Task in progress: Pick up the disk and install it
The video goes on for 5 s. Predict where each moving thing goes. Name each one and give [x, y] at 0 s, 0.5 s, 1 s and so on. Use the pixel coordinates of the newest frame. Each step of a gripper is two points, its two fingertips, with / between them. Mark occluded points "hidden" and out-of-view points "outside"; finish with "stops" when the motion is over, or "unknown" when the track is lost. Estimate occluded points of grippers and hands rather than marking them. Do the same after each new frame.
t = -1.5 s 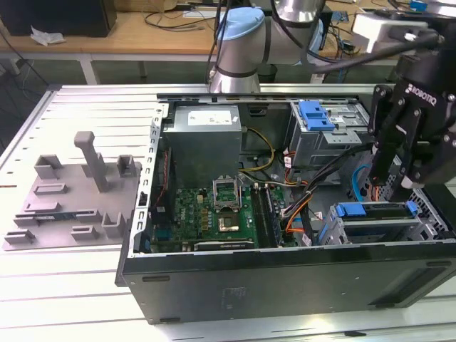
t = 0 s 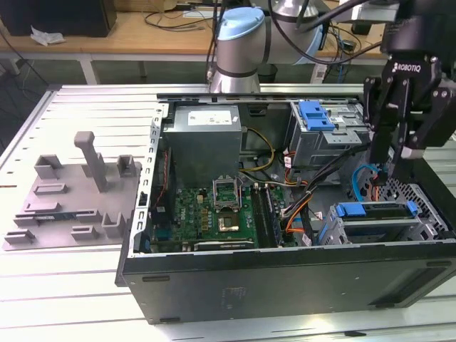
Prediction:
gripper: [376, 165]/[396, 178] [379, 157]/[399, 169] [385, 153]/[406, 164] [389, 151]/[411, 161] [385, 144]/[406, 152] [382, 143]/[402, 151] [388, 143]/[409, 150] [395, 143]/[417, 149] [399, 144]/[421, 149] [396, 147]/[417, 152] [396, 147]/[416, 152]

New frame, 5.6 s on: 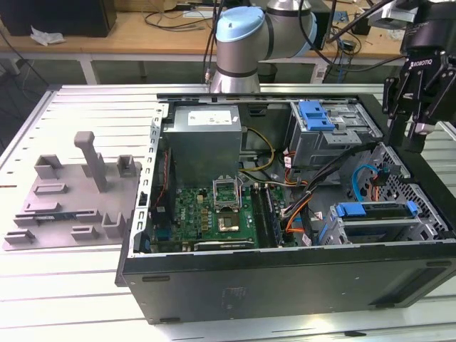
gripper: [393, 148]/[411, 153] [395, 149]/[413, 155] [392, 151]/[407, 157] [388, 153]/[402, 158] [389, 157]/[403, 161] [386, 163]/[399, 167] [386, 164]/[399, 169] [388, 166]/[396, 169] stops

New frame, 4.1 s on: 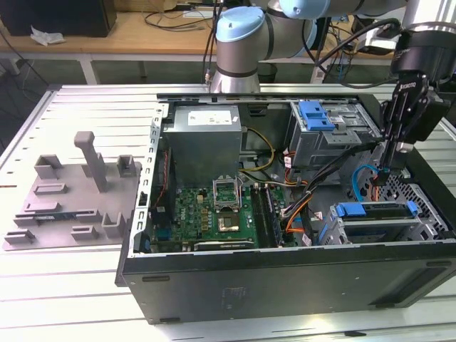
black SATA power connector: [392, 170] [392, 170] [391, 171] [391, 171] [390, 172] [391, 172] [392, 171] [392, 171] [393, 172] [394, 175] [396, 181]
gripper: [388, 167]/[395, 170] [388, 168]/[394, 170] [388, 167]/[394, 169] [389, 168]/[394, 170] [389, 169]/[393, 170] [390, 169]/[392, 170] [389, 169]/[392, 170] [392, 168]/[394, 169] [393, 172]/[396, 173] [393, 175]/[395, 176] [394, 180]/[396, 181]

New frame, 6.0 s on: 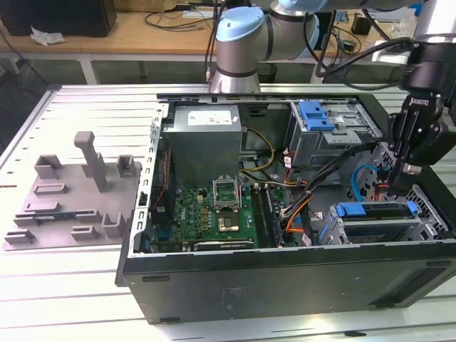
black SATA power connector: [398, 190] [396, 189] [396, 188] [397, 189] [396, 192] [396, 195] [394, 198] stops

